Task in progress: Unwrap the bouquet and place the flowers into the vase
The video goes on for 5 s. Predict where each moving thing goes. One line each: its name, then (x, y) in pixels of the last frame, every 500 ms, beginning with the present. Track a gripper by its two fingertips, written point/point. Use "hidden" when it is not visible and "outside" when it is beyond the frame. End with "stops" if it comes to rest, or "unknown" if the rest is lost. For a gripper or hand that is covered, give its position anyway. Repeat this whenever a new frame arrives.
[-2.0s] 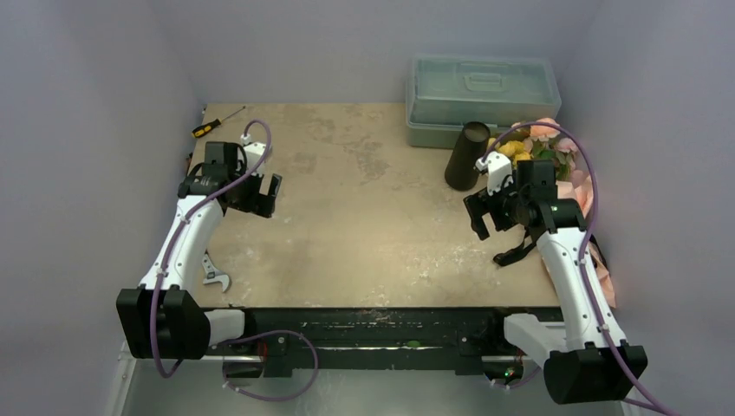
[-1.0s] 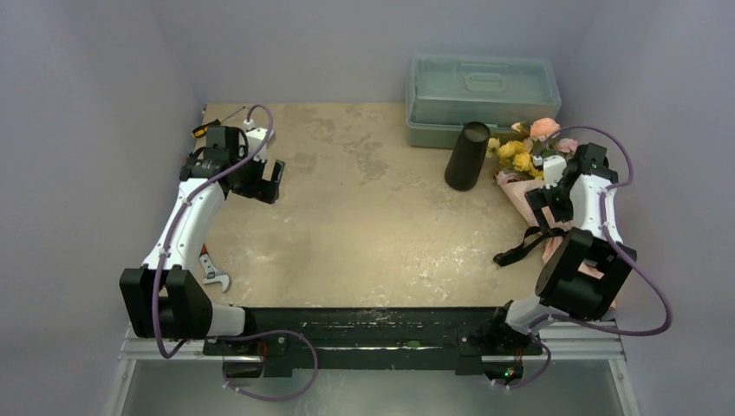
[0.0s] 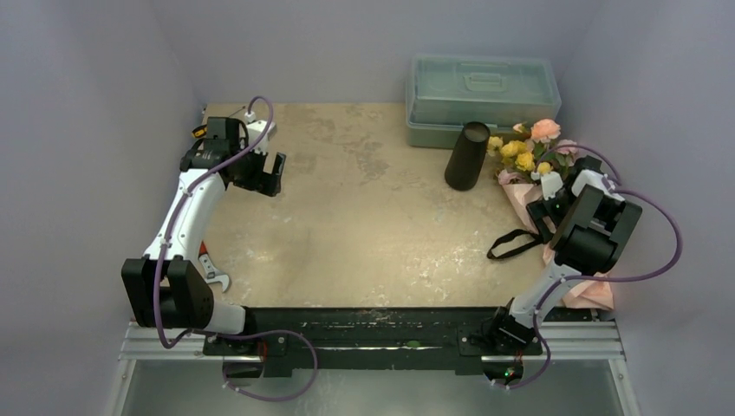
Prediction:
flower bouquet in pink paper: (552, 207) (550, 208) (527, 169) (504, 130) (470, 103) (385, 135) (326, 166) (320, 187) stops
black ribbon with gold lettering: (541, 239) (544, 237) (533, 208) (522, 179) (498, 159) (416, 184) (351, 206) (330, 218) stops
robot's left gripper: (249, 179)/(280, 189) (250, 179)/(281, 188) (251, 177)/(282, 186) (253, 176)/(284, 184) (256, 174)/(287, 177) (241, 162)/(270, 157) (244, 170)/(271, 166) (257, 176)/(280, 177) (318, 202)/(323, 216) (336, 214)/(335, 224) (337, 219)/(336, 223)
robot's right gripper: (543, 242)/(571, 231) (557, 234)/(558, 234) (559, 214)/(560, 214) (581, 157)/(582, 156) (486, 133)/(487, 132) (393, 152)/(394, 151) (339, 191)/(341, 190) (310, 188)/(333, 176) (365, 192)/(378, 180) (358, 205)/(367, 196) (351, 206)/(356, 201)

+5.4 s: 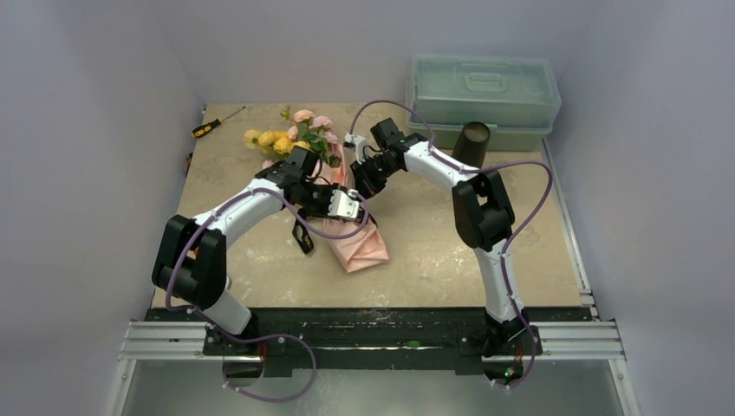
black ribbon with gold lettering: (330, 218) (330, 218) (330, 218) (330, 218) (330, 218) (330, 218) (329, 216) (326, 211) (314, 201) (315, 195) (306, 178)
robot's left gripper: (340, 206)/(339, 214) (339, 212)/(337, 218) (339, 215)/(337, 220) (336, 215)/(335, 219) (335, 220)/(335, 220) (338, 214)/(335, 221) (337, 209)/(337, 209) (314, 189)/(314, 189) (287, 150)/(287, 150) (273, 145)/(273, 145) (254, 82)/(254, 82)
robot's right gripper: (354, 202)/(354, 202) (353, 200)/(353, 200) (352, 199)/(352, 199) (353, 199)/(353, 199) (352, 199)/(352, 199) (352, 199)/(352, 199) (353, 198)/(353, 198) (357, 194)/(357, 194) (365, 200)/(365, 200) (380, 195)/(380, 195) (383, 203)/(383, 203)

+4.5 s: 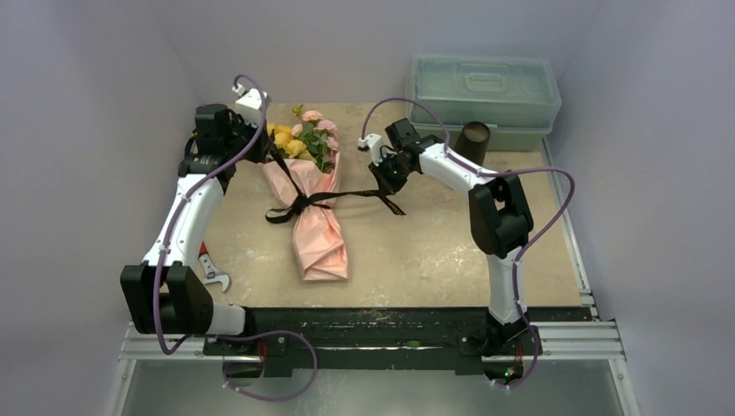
black ribbon with gold lettering: (315, 194) (306, 177) (299, 159) (290, 149) (284, 144) (287, 169) (300, 203) (299, 210) (311, 216) stops
robot's left gripper: (272, 142)/(272, 142) (253, 81)/(253, 81) (237, 36)/(237, 36) (204, 29)/(204, 29) (179, 8)/(179, 8) (177, 64)/(177, 64) (176, 146)/(176, 146) (186, 187)/(187, 187) (222, 173)/(251, 179) (251, 178)/(275, 193) (271, 208)/(281, 228)
robot's right gripper: (380, 196)/(380, 196) (383, 203)/(383, 203) (383, 201)/(383, 201) (378, 180)/(378, 180) (378, 176)/(378, 176) (375, 133)/(375, 133) (406, 143)/(406, 143) (410, 151)/(412, 150) (386, 177)/(401, 160) (348, 206)/(349, 183) (318, 223)/(316, 212)

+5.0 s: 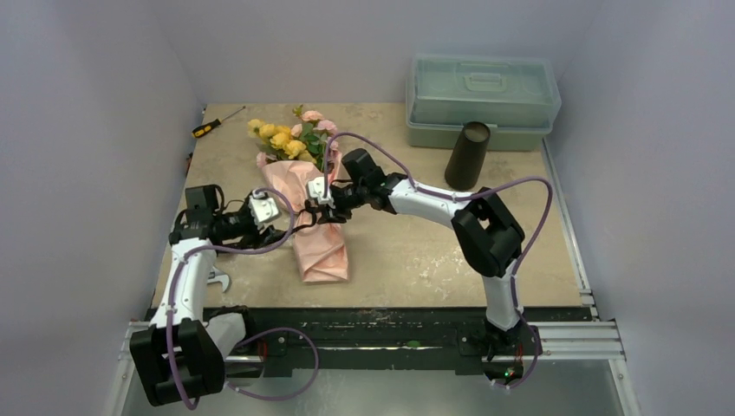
robot's left gripper: (276, 212)/(283, 230) (288, 215)/(292, 228) (292, 215)/(294, 224) (306, 217)/(306, 221) (306, 211)/(307, 216) (304, 207)/(305, 212) (304, 207)/(304, 207) (295, 201)/(296, 201) (306, 196)/(308, 205) (304, 200)/(304, 200) (294, 193)/(296, 197)
robot's right gripper: (317, 223)/(315, 214) (318, 220)/(316, 212) (320, 214)/(319, 207) (320, 209)/(320, 209) (320, 209)/(320, 209) (322, 212)/(322, 212) (327, 209)/(327, 209) (343, 215)/(341, 209) (333, 214)/(331, 202) (332, 207)/(332, 207) (349, 214)/(348, 207)

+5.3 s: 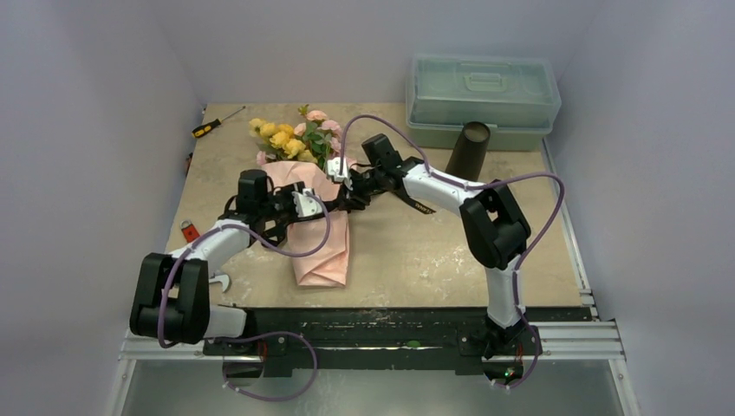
robot's left gripper: (309, 193)/(312, 205) (314, 201)/(314, 201) (276, 188)/(276, 188) (304, 190)/(307, 203) (311, 194)/(313, 204) (293, 189)/(293, 189) (262, 191)/(262, 191) (306, 187)/(309, 203) (326, 191)/(328, 206) (329, 198)/(329, 200) (311, 181)/(311, 181)
robot's right gripper: (337, 210)/(337, 201) (337, 211)/(337, 211) (354, 214)/(354, 214) (340, 209)/(339, 196) (329, 211)/(329, 206) (345, 209)/(345, 209) (373, 222)/(373, 215) (348, 213)/(347, 196) (346, 212)/(347, 198) (344, 214)/(345, 203) (348, 215)/(348, 215)

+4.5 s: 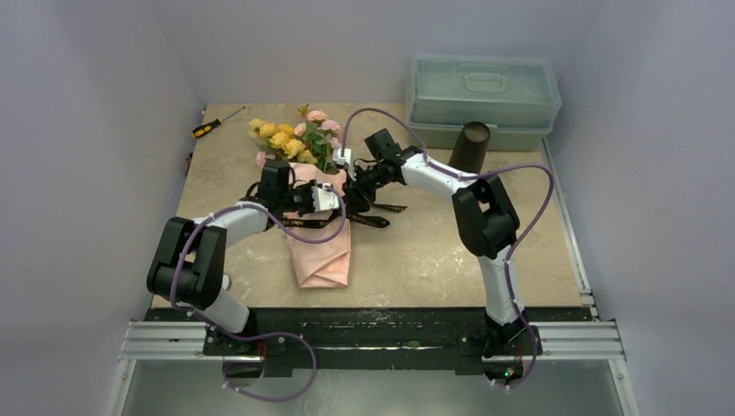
black ribbon with gold lettering: (324, 214) (316, 207) (307, 199) (301, 208) (301, 217) (303, 218) (304, 218) (313, 208) (328, 188) (345, 169) (358, 152)
robot's left gripper: (329, 198)/(329, 200) (309, 180)/(309, 180) (229, 156)/(229, 156) (200, 197)/(200, 197) (192, 208)/(210, 221) (227, 182)/(245, 201) (233, 179)/(252, 197) (237, 165)/(256, 183) (286, 150)/(302, 173) (340, 175)/(348, 196) (352, 182)/(357, 195)
robot's right gripper: (344, 215)/(345, 204) (348, 216)/(348, 216) (366, 213)/(366, 213) (375, 203)/(375, 203) (392, 226)/(392, 213) (383, 202)/(384, 190) (368, 209)/(368, 200) (366, 196)/(366, 196) (377, 101)/(377, 101) (382, 60)/(382, 60) (384, 30)/(384, 30)

